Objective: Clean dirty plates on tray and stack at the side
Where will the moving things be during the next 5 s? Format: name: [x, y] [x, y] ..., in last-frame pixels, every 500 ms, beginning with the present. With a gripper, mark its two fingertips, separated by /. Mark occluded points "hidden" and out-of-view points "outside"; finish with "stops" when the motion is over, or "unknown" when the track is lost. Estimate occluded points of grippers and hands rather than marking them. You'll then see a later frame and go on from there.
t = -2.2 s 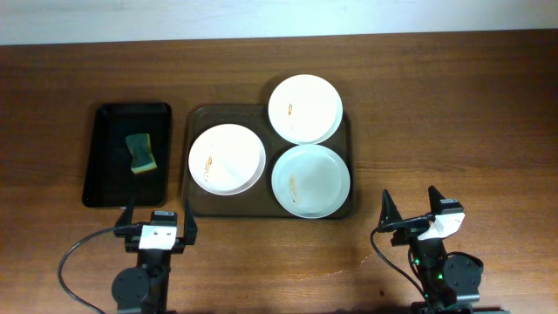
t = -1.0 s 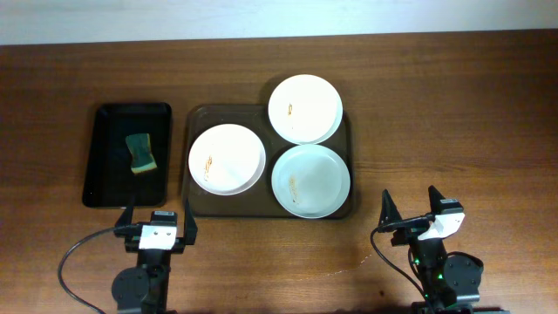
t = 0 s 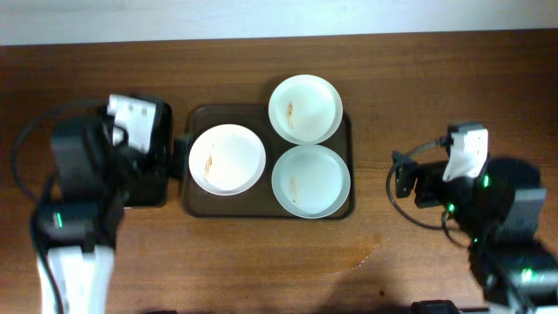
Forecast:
green and yellow sponge: hidden [140, 153] [141, 153] [142, 155] [171, 147] [208, 140] [209, 140] [212, 132] [178, 117] [145, 109] [139, 109]
pale pink plate: [227, 160] [227, 160] [226, 160] [225, 160] [227, 159] [230, 157] [229, 152] [229, 153] [231, 158] [244, 115] [311, 94]
robot's left gripper: [137, 125]/[188, 136] [137, 121]/[181, 117] [91, 147]/[136, 130] [123, 149]/[134, 144] [153, 146]/[153, 146] [210, 139]/[210, 139] [231, 167]/[231, 167] [230, 155]/[230, 155] [204, 155]/[204, 155] [138, 109]/[138, 109] [138, 108]/[138, 108]
robot's right gripper: [393, 153]/[443, 146] [291, 117]/[321, 119] [253, 153]/[269, 152] [260, 153]/[261, 153] [260, 153]/[260, 153] [266, 153]/[266, 153] [266, 153]/[266, 153] [266, 152]/[266, 152] [266, 152]/[266, 152] [282, 105]/[282, 105] [275, 104]/[276, 104]

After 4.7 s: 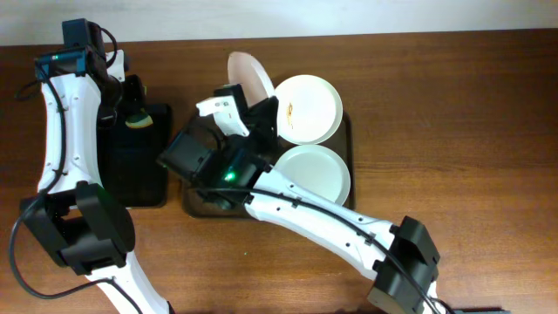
green and yellow sponge: [139, 109] [139, 108] [139, 107] [139, 107] [139, 106] [142, 105] [195, 128] [236, 166] [246, 162] [250, 161] [251, 164]
pale pink plate: [252, 85] [350, 99] [417, 128] [430, 134] stops
light blue plate: [310, 181] [310, 181] [310, 181] [310, 181] [308, 181] [267, 174] [255, 170] [254, 172] [255, 166] stops
robot's left gripper: [138, 108]/[138, 108] [138, 108]/[138, 108] [138, 106]/[138, 106] [139, 106]/[139, 106] [139, 106]/[139, 106] [139, 105]/[139, 105] [201, 123]/[201, 123] [241, 167]/[241, 167] [248, 176]/[248, 176] [233, 170]/[233, 170] [229, 160]/[229, 160]
robot's right gripper: [275, 99]/[276, 99] [354, 97]/[354, 97] [451, 150]/[473, 164] [338, 170]/[358, 175] [335, 181]/[351, 184] [290, 181]/[304, 184] [290, 175]/[294, 176] [291, 174]/[291, 174] stops

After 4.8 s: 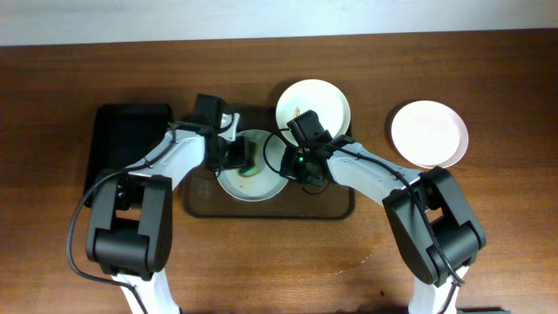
green and yellow sponge: [250, 158] [252, 175] [221, 152] [176, 111] [176, 113] [176, 114] [176, 114] [176, 114] [176, 114] [194, 128] [226, 158]
light blue plate: [253, 165] [257, 166] [257, 168] [256, 166] [276, 122] [347, 113] [424, 119] [430, 133] stops
cream white plate: [313, 113] [312, 114] [311, 118] [310, 123] [310, 123] [310, 123] [310, 123] [307, 129] [291, 147] [272, 156] [262, 160]
robot's left gripper: [251, 162]/[251, 162] [242, 183]/[242, 183] [240, 145]/[240, 145] [173, 110]/[173, 110] [173, 112]/[173, 112] [173, 114]/[173, 114] [173, 114]/[173, 114] [173, 114]/[173, 114] [173, 114]/[173, 114] [177, 117]/[177, 117] [246, 142]/[246, 142]
robot's right gripper: [290, 172]/[291, 173] [291, 173]/[291, 173] [294, 169]/[294, 169] [294, 161]/[294, 161] [321, 120]/[321, 120] [338, 132]/[338, 132] [468, 138]/[472, 141] [342, 125]/[355, 130] [316, 165]/[322, 166] [303, 153]/[310, 153] [293, 159]/[293, 159]

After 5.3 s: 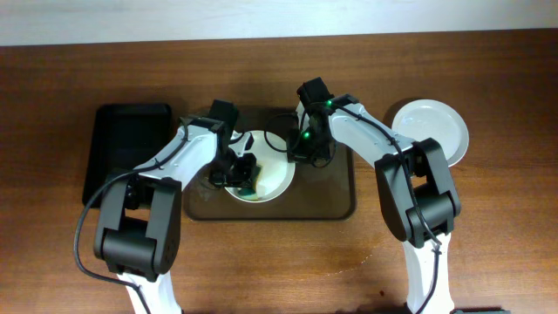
green and yellow sponge: [249, 182] [245, 138] [243, 118] [209, 102] [211, 110] [212, 113] [147, 126] [137, 147] [135, 153] stops
cream white plate: [258, 166] [260, 148] [269, 144] [300, 124] [307, 96] [423, 111] [428, 130] stops
robot's left gripper: [250, 184]/[250, 184] [234, 145]/[234, 145] [238, 130]/[238, 130] [205, 100]/[205, 100] [210, 111]/[210, 111] [211, 112]/[211, 112] [144, 124]/[144, 124] [112, 136]/[153, 124] [124, 89]/[164, 75] stops
robot's right gripper: [292, 160]/[292, 160] [294, 156]/[294, 156] [294, 156]/[295, 156] [338, 125]/[338, 125] [337, 105]/[337, 105] [466, 122]/[467, 122] [443, 130]/[479, 153] [442, 107]/[485, 130] [486, 165]/[550, 189] [446, 152]/[497, 160] [410, 181]/[454, 182]

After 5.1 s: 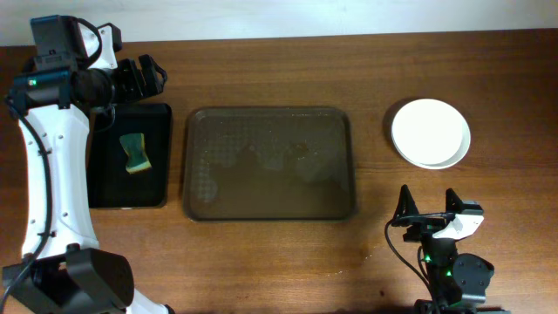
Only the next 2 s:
robot's left gripper: [125, 89]/[165, 75] [125, 89]/[165, 75] [110, 86]/[164, 81] [123, 184]/[178, 186] [138, 195]/[187, 200]

